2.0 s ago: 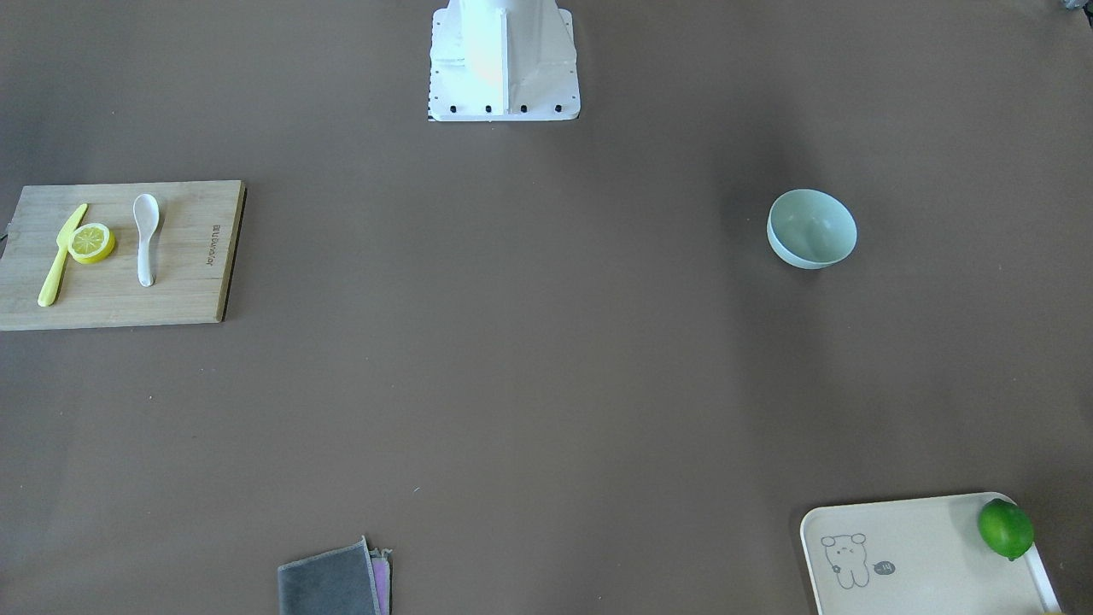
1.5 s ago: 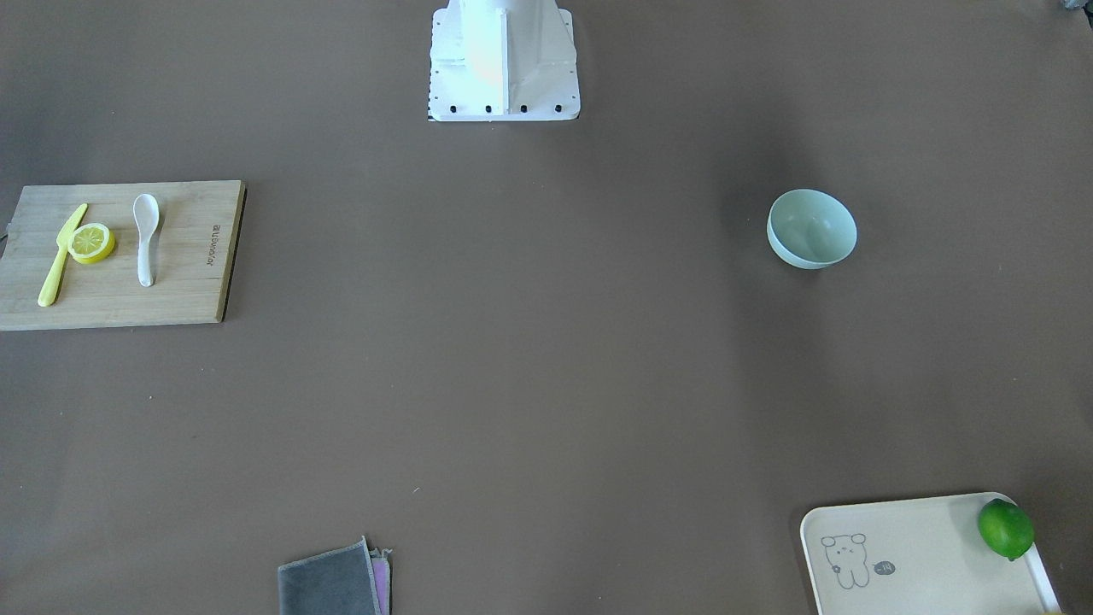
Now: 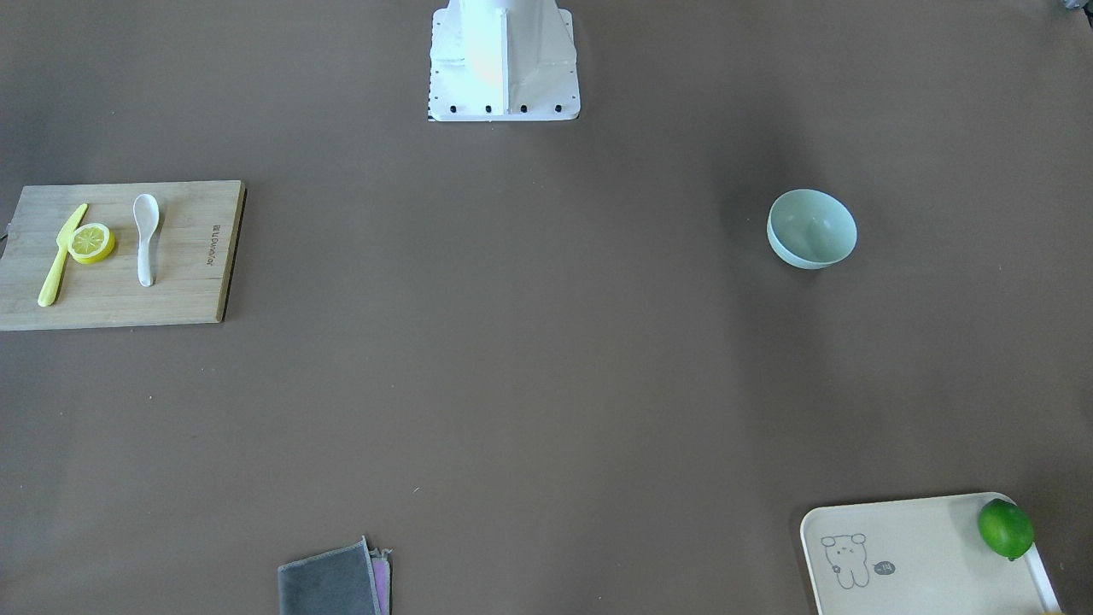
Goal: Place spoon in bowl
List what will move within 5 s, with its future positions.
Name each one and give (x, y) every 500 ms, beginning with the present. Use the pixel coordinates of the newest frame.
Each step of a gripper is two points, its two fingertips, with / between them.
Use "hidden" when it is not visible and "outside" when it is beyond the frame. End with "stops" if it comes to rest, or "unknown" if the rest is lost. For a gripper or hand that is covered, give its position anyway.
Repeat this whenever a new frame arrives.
pale green bowl: (811, 229) (811, 229) (811, 229) (811, 229) (811, 229) (811, 229) (811, 229) (811, 229) (806, 230) (773, 236) (711, 248)
robot's left gripper: outside outside outside outside/(1056, 214) (1001, 248)/(952, 232) (919, 261)/(868, 249) (876, 250)/(827, 238) (865, 240)/(819, 227) (839, 236)/(834, 235) (815, 240)/(813, 240) (746, 264)/(744, 263)
robot's right gripper: outside outside outside outside outside outside outside outside outside outside (66, 282)/outside

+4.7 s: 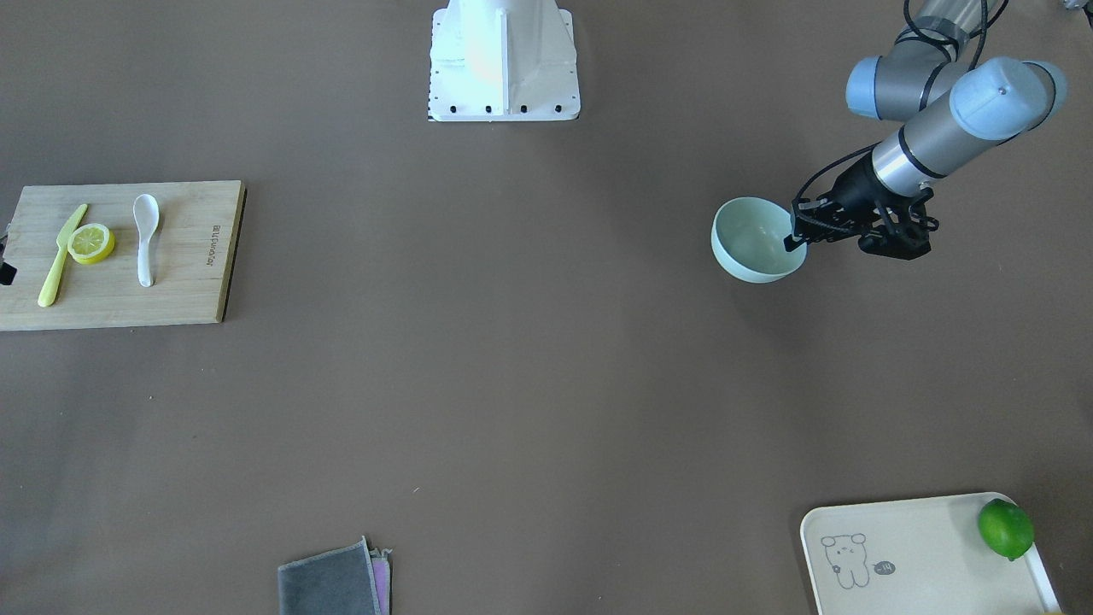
pale green bowl: (758, 239) (672, 255) (591, 271) (565, 280) (538, 289) (523, 294) stops
robot's left gripper: (790, 249)/(787, 249) (699, 272)/(696, 272) (599, 277)/(597, 277) (565, 285)/(562, 285) (559, 289)/(556, 289) (581, 284)/(533, 287) (600, 296)/(541, 297) (606, 305)/(546, 302) stops
robot's right gripper: outside (101, 278)/(36, 279) (139, 269)/(76, 273) (153, 262)/(89, 268) (178, 257)/(115, 261) (174, 256)/(111, 259) (163, 259)/(99, 261) (168, 259)/(105, 263) (169, 256)/(122, 260) (167, 258)/(125, 262) (158, 261)/(137, 263)

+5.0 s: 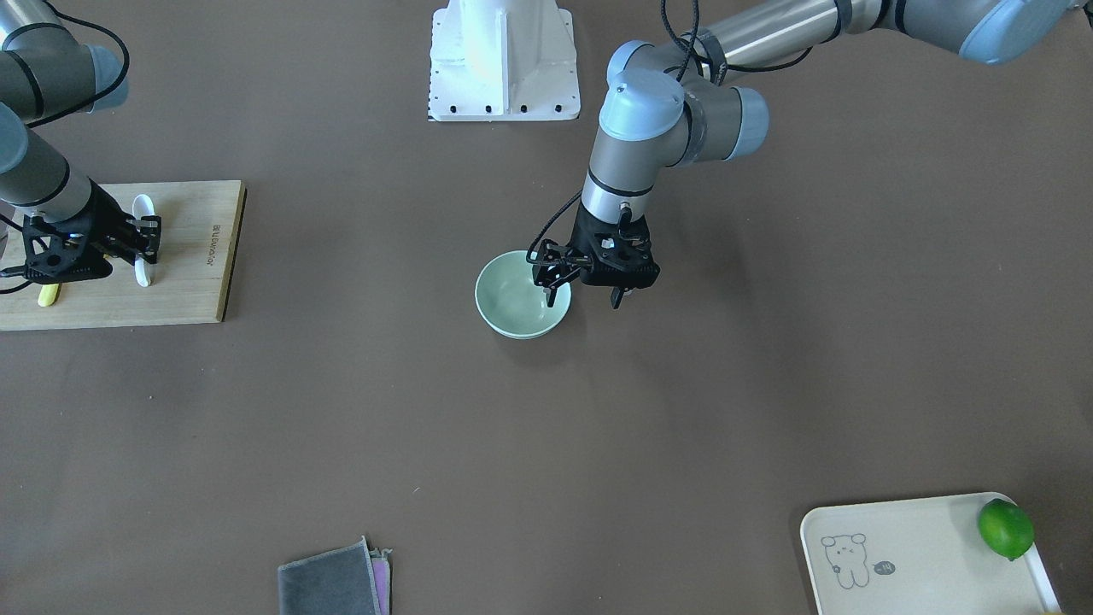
white spoon: (144, 236) (153, 233) (203, 243) (259, 255) (354, 278) (450, 302) (496, 309) (510, 306) (523, 303) (524, 314) (524, 316)
robot's left gripper: (609, 308)/(549, 306) (609, 308)/(549, 306) (647, 323)/(583, 319) (754, 339)/(684, 334) (837, 337)/(765, 335) (861, 339)/(789, 339) (864, 341)/(792, 341) (865, 340)/(793, 341) (871, 338)/(799, 339) (878, 335)/(807, 336) (932, 325)/(859, 324)
robot's right gripper: (158, 261)/(137, 263) (162, 259)/(150, 260) (186, 272)/(173, 274) (268, 284)/(255, 285) (403, 312)/(390, 313) (480, 344)/(467, 345) (516, 339)/(504, 340) (536, 328)/(523, 329) (538, 331)/(526, 333) (552, 329)/(516, 334) (503, 311)/(432, 320)

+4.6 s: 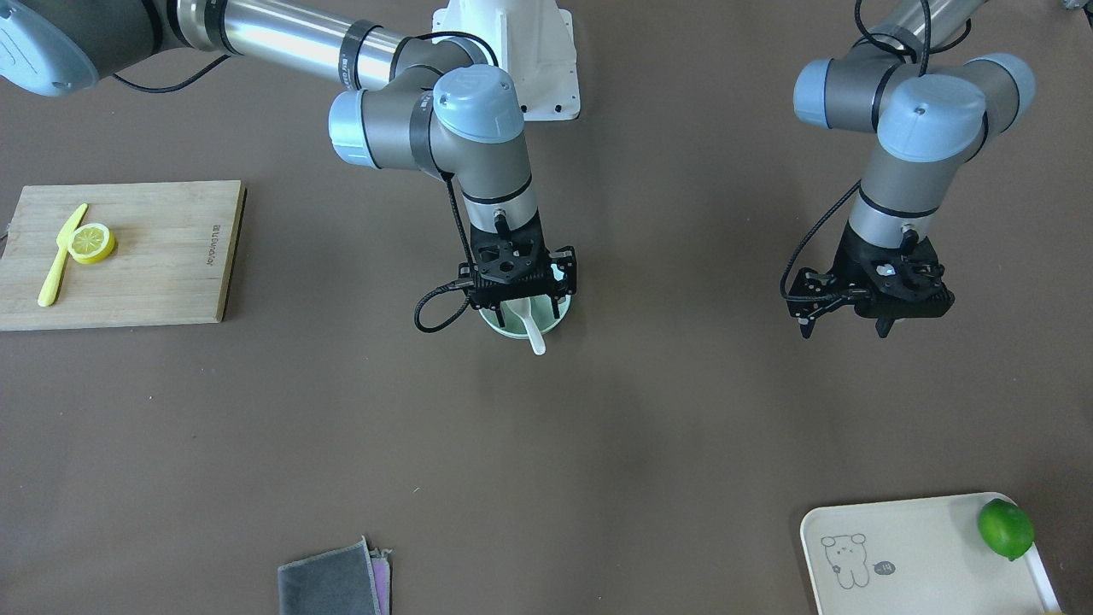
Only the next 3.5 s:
robot's left gripper: (879, 335)/(808, 335) (961, 320)/(886, 317) outside/(1063, 282) outside outside outside stops
robot's right gripper: (556, 326)/(509, 333) (468, 302)/(396, 311) (223, 254)/(143, 261) (17, 271)/outside outside outside stops

